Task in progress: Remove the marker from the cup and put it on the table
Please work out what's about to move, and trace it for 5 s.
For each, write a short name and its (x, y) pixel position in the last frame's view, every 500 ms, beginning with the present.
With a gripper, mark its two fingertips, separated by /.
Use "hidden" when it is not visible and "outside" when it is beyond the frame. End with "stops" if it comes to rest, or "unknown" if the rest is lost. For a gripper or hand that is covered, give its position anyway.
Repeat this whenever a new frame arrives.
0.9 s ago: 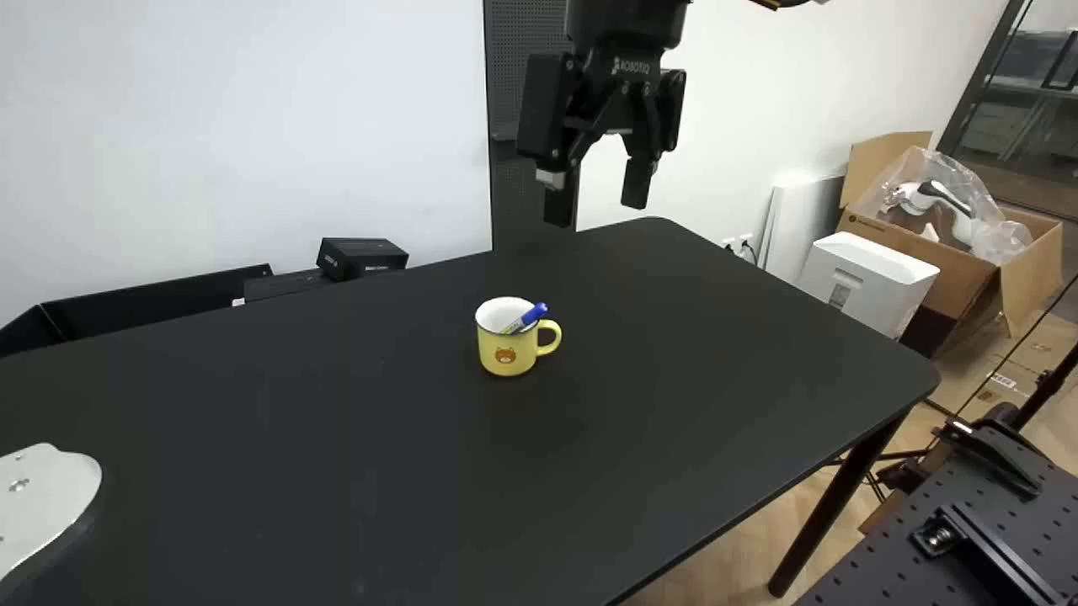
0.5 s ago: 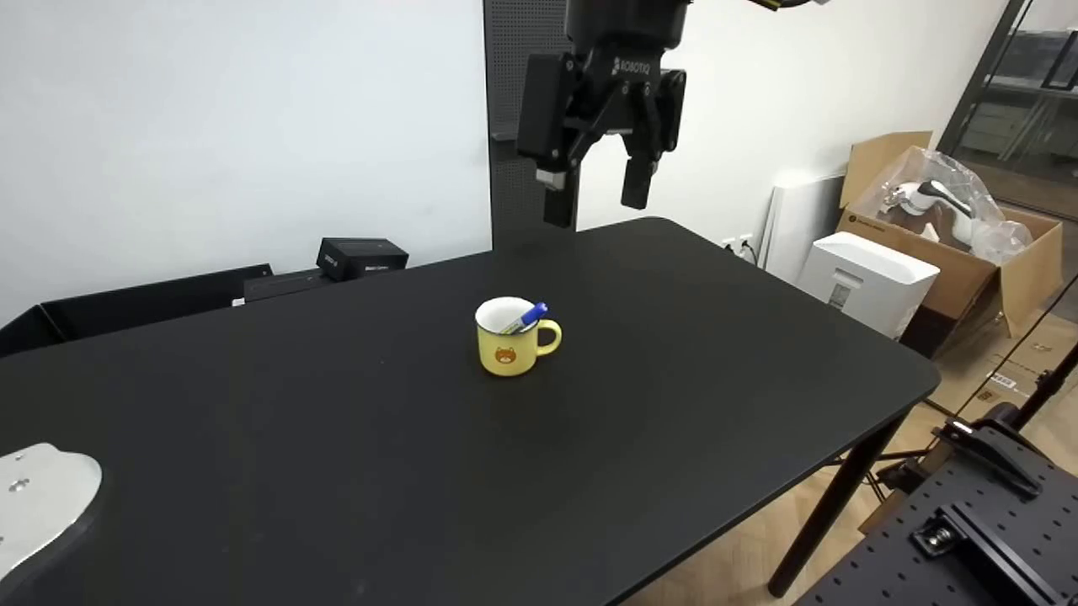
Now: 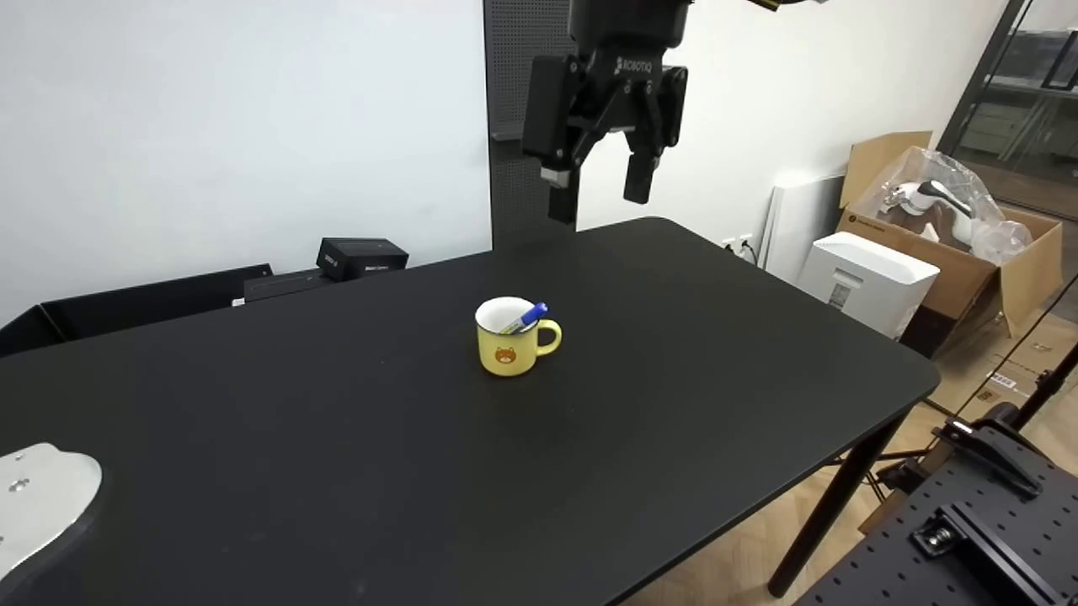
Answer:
marker with blue cap: (524, 322) (524, 322) (524, 322) (524, 322) (524, 322) (524, 322) (524, 322) (523, 320) (519, 317) (516, 313) (536, 287)
black two-finger gripper: (563, 219)/(637, 200) (608, 186)/(663, 157) (606, 197)/(660, 167) (587, 244)/(632, 214) (563, 278)/(601, 247) (542, 294)/(578, 261) (537, 313)/(566, 280) (536, 320)/(556, 296) (537, 312)/(550, 295) (537, 304)/(544, 295) (556, 277)/(563, 269)

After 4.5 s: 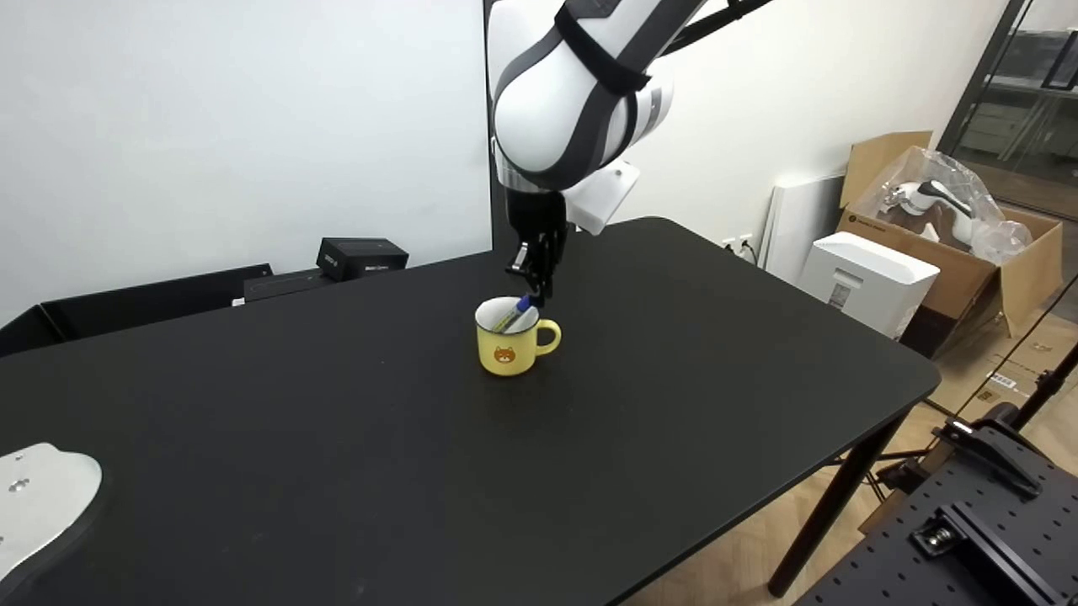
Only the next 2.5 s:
marker with blue cap: (515, 313) (537, 285) (559, 258) (574, 244) (567, 282) (564, 300)
black two-finger gripper: (537, 303)/(544, 295) (557, 275)/(565, 267) (577, 248)/(585, 239) (591, 235)/(600, 226) (585, 274)/(593, 265) (581, 291)/(590, 283)

